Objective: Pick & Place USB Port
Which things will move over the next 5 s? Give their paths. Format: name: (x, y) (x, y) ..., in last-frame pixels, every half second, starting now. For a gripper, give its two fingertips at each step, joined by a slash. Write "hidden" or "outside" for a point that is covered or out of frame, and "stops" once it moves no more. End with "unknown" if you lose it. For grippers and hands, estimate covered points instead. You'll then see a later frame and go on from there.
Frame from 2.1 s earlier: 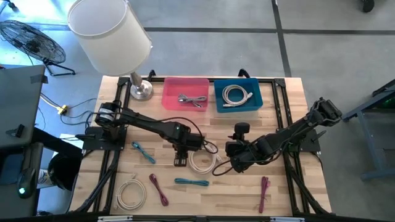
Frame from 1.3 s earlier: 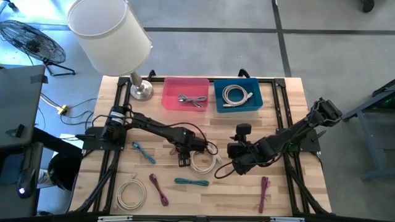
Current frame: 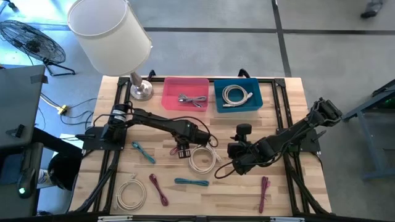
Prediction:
maroon bundled cable: (183, 147) (183, 147) (182, 147) hidden hidden hidden hidden hidden (189, 105) stops
robot's left gripper: (181, 137)/(182, 144) (182, 138)/(183, 144) (182, 140)/(182, 146) (177, 142)/(177, 144) (178, 135)/(178, 135) (185, 99)/(185, 99) (186, 96)/(186, 97) (186, 93)/(186, 98) (173, 109)/(173, 113) (175, 142)/(173, 146) (168, 155)/(166, 160)
robot's right gripper: (231, 143)/(231, 137) (231, 143)/(231, 137) (231, 143)/(231, 137) (231, 143)/(231, 137) (232, 142)/(233, 136) (232, 140)/(233, 135) (234, 139)/(235, 134) (235, 141)/(236, 135) (235, 144)/(236, 138) (238, 149)/(238, 143) (265, 142)/(265, 137)

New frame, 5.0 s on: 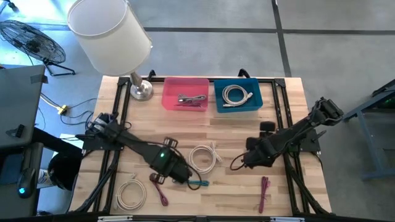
white coiled cable: (204, 158) (204, 158) (204, 158) (204, 158) (204, 158) (204, 158) (202, 157) (202, 155) (216, 151) (224, 137) (229, 121)
robot's left gripper: (168, 155)/(166, 160) (177, 145)/(176, 151) (181, 136)/(181, 141) (201, 144)/(201, 147) (202, 143)/(202, 147) (202, 144)/(201, 151) (200, 145)/(199, 152) (200, 146)/(200, 146) (220, 139)/(220, 140) (220, 118)/(220, 118) (228, 108)/(228, 108)
robot's right gripper: (265, 142)/(265, 137) (278, 154)/(279, 147) (286, 134)/(285, 128) (276, 138)/(274, 132) (274, 148)/(271, 142) (274, 149)/(271, 143) (274, 150)/(271, 144) (272, 153)/(269, 147) (270, 154)/(267, 148) (252, 148)/(253, 141) (250, 139)/(253, 133)

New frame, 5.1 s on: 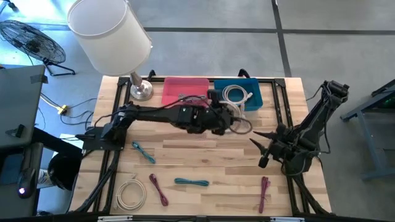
white coiled cable: (230, 118) (238, 113) (237, 114) (241, 119) (244, 122) (244, 123) (253, 105) (271, 66) (258, 69) (250, 81) (242, 92)
robot's left gripper: (227, 103)/(227, 103) (237, 98)/(237, 99) (235, 100)/(235, 101) (242, 104)/(242, 104) (244, 108)/(244, 109) (245, 112)/(245, 115) (223, 113)/(223, 117) (191, 119)/(191, 123) (183, 116)/(184, 120) stops
robot's right gripper: (250, 139)/(253, 133) (248, 136)/(251, 130) (246, 142)/(250, 131) (247, 135)/(254, 124) (241, 143)/(244, 130) (241, 140)/(241, 139) (247, 120)/(247, 119) (263, 81)/(264, 80) (249, 81)/(250, 80) (240, 95)/(241, 94) (239, 104)/(240, 104)

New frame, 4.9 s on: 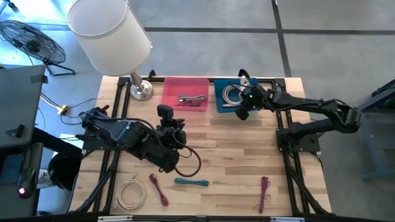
white coiled cable: (244, 91) (231, 97) stops
maroon bundled cable: (264, 194) (264, 194) (264, 194) (264, 194) (264, 194) (264, 194) (264, 194) (264, 194) (264, 194) (264, 194) (260, 186)
robot's left gripper: (184, 119)/(184, 123) (184, 120)/(184, 123) (184, 121)/(184, 125) (188, 131)/(188, 135) (195, 133)/(195, 136) (198, 136)/(199, 140) (199, 139)/(199, 142) (199, 140)/(199, 143) (200, 140)/(200, 143) stops
robot's right gripper: (240, 103)/(241, 102) (233, 108)/(237, 103) (235, 113)/(238, 104) (263, 142)/(257, 132) (276, 170)/(266, 162) (276, 183)/(266, 176) (272, 198)/(261, 192) (273, 198)/(263, 191) (270, 199)/(260, 193) (268, 200)/(261, 196) (263, 195)/(262, 195)

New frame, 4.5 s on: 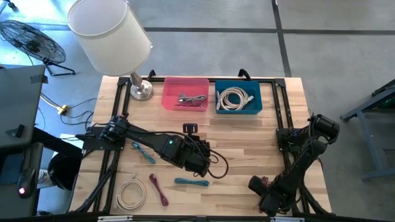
maroon bundled cable: (264, 194) (260, 186) (257, 178) (253, 170) (253, 165) (253, 160) (252, 156) (252, 155) (252, 154) (250, 150) (248, 146)
robot's left gripper: (200, 140)/(200, 143) (201, 141)/(202, 145) (203, 136)/(203, 140) (233, 136)/(233, 140) (235, 126)/(233, 134) (247, 150)/(240, 159) (252, 156)/(244, 165) (254, 155)/(246, 165) (255, 154)/(248, 164) (255, 154)/(249, 163) (254, 155)/(254, 156)
robot's right gripper: (268, 200)/(261, 196) (263, 195)/(262, 195) (253, 184)/(252, 183) (252, 172)/(251, 171) (251, 168)/(251, 168) (249, 158)/(249, 158) (251, 154)/(251, 154) (251, 154)/(251, 154) (251, 154)/(251, 153) (249, 151)/(249, 150) (249, 152)/(249, 150)

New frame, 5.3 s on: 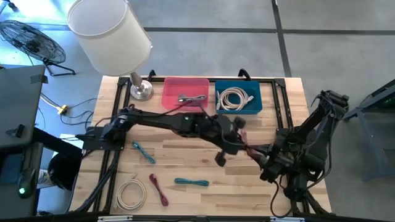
maroon bundled cable: (246, 143) hidden hidden (187, 104) stops
robot's left gripper: (250, 146)/(250, 146) (203, 95)/(203, 95) (195, 90)/(195, 90) (192, 95)/(192, 100) (190, 103)/(191, 109) (172, 121)/(170, 129) (145, 137)/(143, 144) (147, 149)/(144, 153) (146, 153)/(145, 158) stops
robot's right gripper: (248, 153)/(250, 147) (248, 148)/(251, 141) (245, 143)/(247, 137) (245, 139)/(246, 132) (243, 134)/(245, 127) (243, 135)/(245, 129) stops

